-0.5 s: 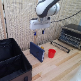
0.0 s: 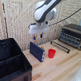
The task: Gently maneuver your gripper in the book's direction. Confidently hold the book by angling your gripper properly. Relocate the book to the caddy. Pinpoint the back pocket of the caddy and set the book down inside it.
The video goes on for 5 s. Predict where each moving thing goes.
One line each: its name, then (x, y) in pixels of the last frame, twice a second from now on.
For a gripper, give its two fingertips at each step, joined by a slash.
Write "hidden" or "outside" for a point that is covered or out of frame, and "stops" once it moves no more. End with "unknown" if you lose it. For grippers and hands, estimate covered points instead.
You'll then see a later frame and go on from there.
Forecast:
dark blue book: (37, 52) (37, 52) (36, 52) (36, 52) (35, 52) (34, 47) (34, 40) (34, 34) (35, 29) (35, 25) (34, 22)
gripper: (41, 38)/(35, 39) (39, 45)/(34, 47) (39, 49)/(33, 51) (38, 49)/(34, 50) (36, 50)/(34, 50) (34, 45)/(32, 45) (34, 36)/(32, 36) (35, 30)/(33, 30) (37, 25)/(35, 25) (38, 22)/(36, 22) (36, 20)/(35, 19)

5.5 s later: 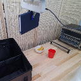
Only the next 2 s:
dark blue book: (30, 22) (22, 23) (15, 26) (7, 32) (2, 40)
gripper: (32, 19)/(30, 18) (25, 19)/(23, 18) (18, 22)/(16, 21) (10, 27)/(8, 26) (5, 35)/(3, 34)

